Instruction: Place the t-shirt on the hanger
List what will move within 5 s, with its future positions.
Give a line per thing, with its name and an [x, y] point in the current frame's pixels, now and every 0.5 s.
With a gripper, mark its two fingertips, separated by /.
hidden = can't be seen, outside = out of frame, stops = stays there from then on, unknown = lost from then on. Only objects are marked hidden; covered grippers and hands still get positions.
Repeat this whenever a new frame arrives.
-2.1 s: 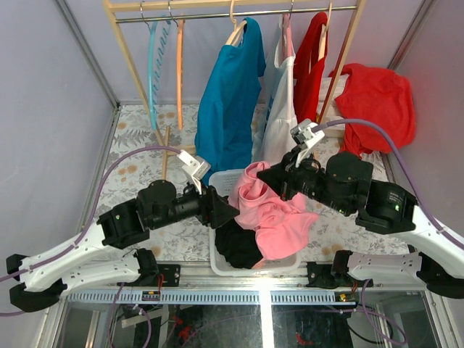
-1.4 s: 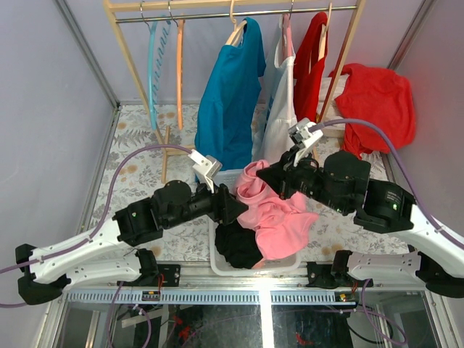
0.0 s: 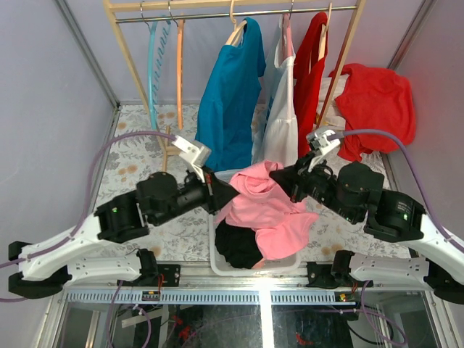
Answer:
pink t-shirt: [268, 210] [264, 216] [265, 222] stops
robot's left gripper: [242, 189]/[242, 189] [232, 192]/[232, 192] [236, 215]/[236, 215] [234, 216]/[234, 216] [234, 216]/[234, 216] [230, 216]/[230, 216] [229, 217]/[229, 217] [229, 217]/[229, 217] [229, 217]/[229, 217] [227, 216]/[227, 216] [218, 212]/[228, 218]
robot's right gripper: [271, 171]/[271, 171] [284, 200]/[295, 193] [259, 206]/[268, 198] [238, 205]/[246, 196] [232, 210]/[240, 199] [229, 209]/[236, 199] [228, 206]/[236, 196] [229, 204]/[234, 198] [227, 207]/[234, 198] [228, 203]/[230, 202] [230, 199]/[230, 199]

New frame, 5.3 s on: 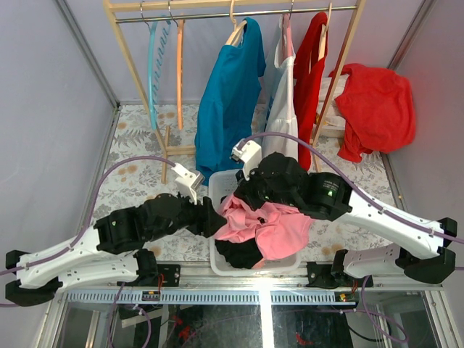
pink t-shirt: [265, 224] [262, 220] [262, 216] [261, 210] [261, 209] [250, 191] [241, 175] [246, 176] [229, 154] [203, 122] [198, 145]
robot's left gripper: [215, 213]/[228, 220] [214, 211]/[229, 220] [213, 213]/[227, 222] [217, 219]/[233, 229] [227, 220]/[227, 220] [195, 157]/[195, 157] [172, 95]/[172, 95] [205, 133]/[205, 133] [145, 78]/[145, 78] [122, 51]/[122, 51] [158, 99]/[158, 99]
robot's right gripper: [234, 193]/[234, 193] [228, 177]/[228, 177] [229, 170]/[229, 170] [236, 158]/[236, 158] [245, 155]/[245, 155] [257, 127]/[257, 127] [257, 76]/[257, 76] [262, 109]/[262, 109] [207, 38]/[207, 38] [238, 11]/[238, 11] [227, 89]/[227, 89]

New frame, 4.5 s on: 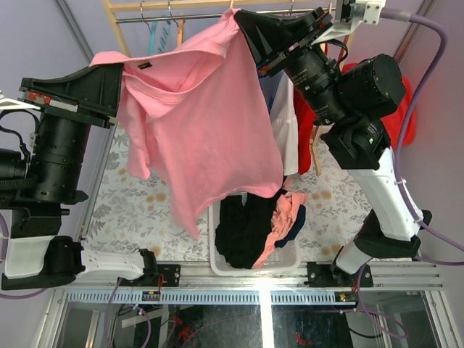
pink t-shirt: [202, 120] [200, 149] [219, 197] [224, 207] [225, 207] [225, 207] [223, 207] [223, 207] [223, 207] [221, 208] [218, 208]
robot's left gripper: [121, 51]/[121, 51] [164, 106]/[164, 106] [207, 196]/[207, 196] [201, 205]/[201, 205] [196, 208]/[196, 208] [196, 208]/[196, 208] [194, 208]/[194, 208] [192, 208]/[192, 208] [192, 208]/[192, 208] [190, 208]/[190, 208] [187, 207]/[187, 207]
robot's right gripper: [238, 10]/[238, 10] [229, 96]/[229, 96] [260, 171]/[260, 171] [257, 195]/[264, 192] [205, 113]/[215, 107] [180, 88]/[193, 85] [211, 80]/[226, 78] [224, 73]/[241, 73] [225, 71]/[244, 70] [205, 66]/[224, 64] [214, 68]/[234, 68]

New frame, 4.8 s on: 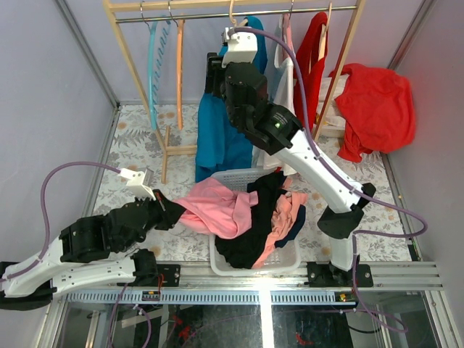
teal t-shirt on wooden hanger: [229, 105] [233, 115] [245, 120] [252, 120] [245, 116] stops
robot's right gripper: [209, 67]/[229, 67] [235, 68]/[242, 68] [255, 61]/[262, 62] [266, 62]/[283, 63] [255, 58]/[276, 56] [183, 78]/[202, 75] [179, 84]/[198, 81] [169, 85]/[190, 80] [168, 91]/[189, 86] [176, 86]/[195, 82] [185, 81]/[200, 79]

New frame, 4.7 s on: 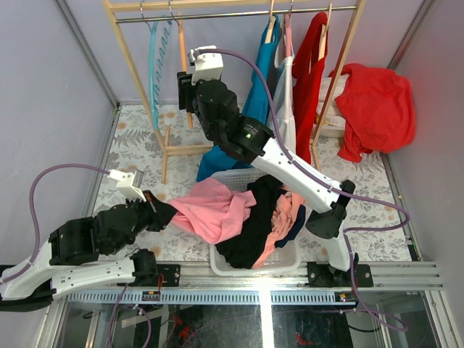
orange plastic hanger: [184, 70] [189, 68] [190, 67] [190, 66] [190, 66] [195, 64] [201, 67] [210, 73] [225, 88] [248, 114] [286, 162]
robot's left gripper: [180, 207]/[180, 207] [177, 207]/[177, 207] [176, 206]/[176, 206] [176, 206]/[176, 206] [176, 205]/[176, 205] [175, 204]/[175, 204] [174, 204]/[174, 204] [176, 204]/[176, 204] [180, 201]/[180, 201] [192, 199]/[192, 199] [216, 185]/[216, 185]
robot's right gripper: [181, 84]/[199, 81] [189, 78]/[203, 76] [188, 71]/[203, 70] [186, 68]/[198, 67] [189, 69]/[193, 69] [196, 61]/[200, 60] [198, 69]/[201, 69] [216, 76]/[220, 75] [219, 84]/[223, 82] [259, 122]/[262, 121] [338, 178]/[340, 176]

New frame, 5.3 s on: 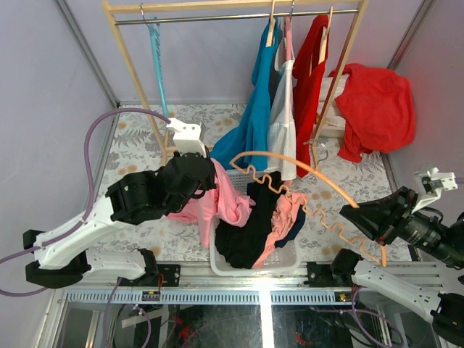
orange plastic hanger: [312, 196] [300, 210] [294, 214] [291, 202] [304, 196] [295, 200] [285, 204] [288, 201] [291, 200] [281, 200] [270, 201]
robot's left gripper: [217, 165]/[217, 165] [210, 162]/[210, 162] [208, 162]/[208, 162] [207, 162]/[207, 162] [211, 165]/[211, 165] [215, 167]/[215, 167] [218, 166]/[218, 166] [225, 166]/[225, 166] [238, 156]/[238, 156] [231, 160]/[231, 160] [231, 167]/[231, 167]
robot's right gripper: [339, 206]/[340, 204] [320, 217]/[321, 215] [326, 224]/[326, 221] [308, 205]/[310, 203] [319, 201]/[321, 199] [317, 207]/[318, 204] [303, 210]/[305, 207] [305, 205]/[307, 202] [308, 207]/[309, 203] [297, 211]/[298, 207] [281, 206]/[282, 203]

